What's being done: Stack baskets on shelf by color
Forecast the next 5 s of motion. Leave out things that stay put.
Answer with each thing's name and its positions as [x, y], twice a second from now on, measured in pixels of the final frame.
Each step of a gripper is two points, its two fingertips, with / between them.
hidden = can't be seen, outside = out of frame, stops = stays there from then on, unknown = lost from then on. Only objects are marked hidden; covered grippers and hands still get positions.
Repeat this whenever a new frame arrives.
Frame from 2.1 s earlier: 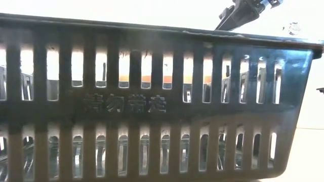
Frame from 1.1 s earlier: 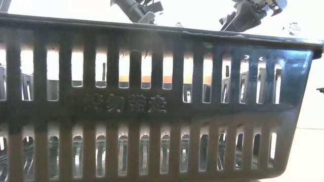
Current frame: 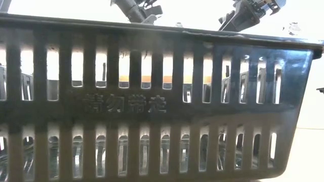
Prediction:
left gripper: [147, 52]/[156, 49] [134, 53]/[145, 50] [124, 55]/[135, 52] [119, 51]/[130, 49] [114, 39]/[122, 37] [91, 25]/[95, 23] [39, 47]/[49, 46] [49, 61]/[60, 60] [59, 75]/[71, 73] [55, 77]/[66, 74] [36, 70]/[46, 68]
right gripper: [210, 41]/[216, 43] [208, 40]/[214, 42] [208, 39]/[214, 41] [208, 39]/[214, 41] [208, 40]/[214, 42] [209, 42]/[215, 44] [208, 42]/[215, 46] [205, 41]/[211, 45] [202, 39]/[208, 43] stops

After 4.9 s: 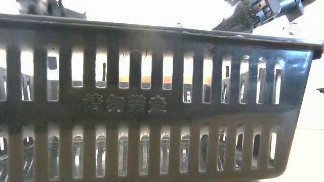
black slotted basket: [149, 101] [149, 101] [149, 101] [149, 101] [149, 101] [149, 101] [149, 101] [154, 99] [161, 96] stops
left gripper: [43, 71]/[54, 69] [10, 66]/[18, 66] [16, 72]/[27, 73] [28, 75]/[40, 75] [43, 78]/[56, 77] [59, 80]/[72, 79] [68, 81]/[81, 81] outside outside outside [171, 23]/[174, 21]
right gripper: [200, 38]/[207, 42] [201, 39]/[207, 43] [164, 33]/[171, 39] [169, 43]/[178, 47] [173, 43]/[182, 47] [174, 40]/[182, 44] [180, 40]/[188, 44] [195, 38]/[203, 40] [208, 29]/[214, 29] [211, 26]/[215, 28] [225, 37]/[230, 37]

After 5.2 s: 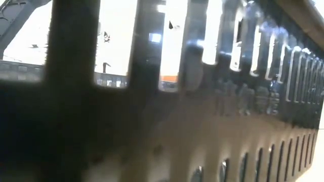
left gripper: [170, 29]/[173, 27] [154, 28]/[159, 25] [154, 25]/[159, 22] [155, 25]/[161, 24] [159, 37]/[168, 43] [159, 43]/[166, 48] [161, 45]/[168, 51] [176, 35]/[179, 33] [204, 35]/[211, 33] [208, 45]/[220, 47] [208, 56]/[220, 57]
right gripper: [234, 43]/[239, 42] [237, 33]/[242, 33] [237, 33]/[242, 33] [237, 32]/[242, 32] [237, 32]/[242, 32] [237, 32]/[242, 32] [237, 32]/[242, 32] [237, 30]/[242, 30] [236, 38]/[242, 39] [236, 42]/[242, 44] [236, 45]/[242, 46]

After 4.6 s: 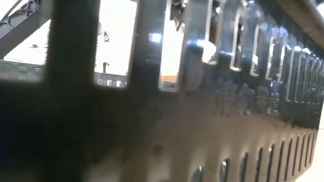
left gripper: [208, 48]/[220, 51] [209, 58]/[220, 58] [196, 53]/[206, 52] [184, 48]/[193, 46] [182, 42]/[191, 40] [172, 64]/[181, 62] [161, 65]/[168, 66] [147, 33]/[154, 30] outside [171, 22]/[173, 21] [149, 28]/[157, 25]
right gripper: [236, 43]/[242, 44] [236, 45]/[242, 47] [237, 41]/[242, 45] [239, 37]/[242, 44] [239, 36]/[242, 43] [237, 35]/[242, 39] [237, 34]/[242, 37] [237, 34]/[242, 37] [237, 35]/[242, 38] [237, 36]/[242, 39] [240, 37]/[244, 40]

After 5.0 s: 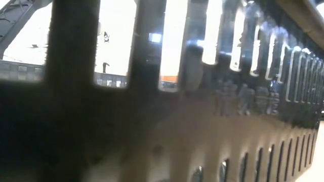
left gripper: [149, 28]/[157, 25] [149, 28]/[157, 25] [149, 28]/[157, 25] [149, 28]/[157, 25] [148, 27]/[156, 24] [145, 28]/[154, 25] [105, 40]/[113, 36] [56, 51]/[63, 45] outside outside outside
right gripper: [240, 37]/[244, 40] [238, 37]/[242, 40] [238, 37]/[242, 40] [238, 37]/[242, 40] [238, 37]/[242, 40] [237, 44]/[241, 51] [236, 43]/[241, 47] [235, 47]/[241, 50] [235, 53]/[240, 56] [234, 53]/[240, 56] [235, 51]/[240, 54]

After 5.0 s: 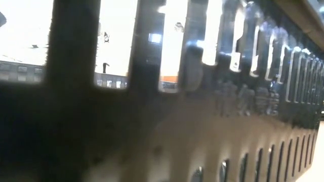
black slotted basket: hidden hidden hidden hidden [120, 20] hidden [195, 15] [197, 24] [195, 26] [196, 28] [198, 40]
left gripper: outside outside outside outside outside outside [180, 15]/[190, 13] [184, 28]/[193, 25] [185, 31]/[193, 28] [185, 30]/[193, 27] [186, 34]/[195, 30]
right gripper: [235, 51]/[240, 54] [238, 45]/[248, 51] [244, 51]/[252, 56] [248, 55]/[256, 60] [250, 53]/[257, 57] [242, 36]/[250, 44] [236, 42]/[242, 46] [235, 52]/[240, 55] [234, 57]/[240, 60] stops

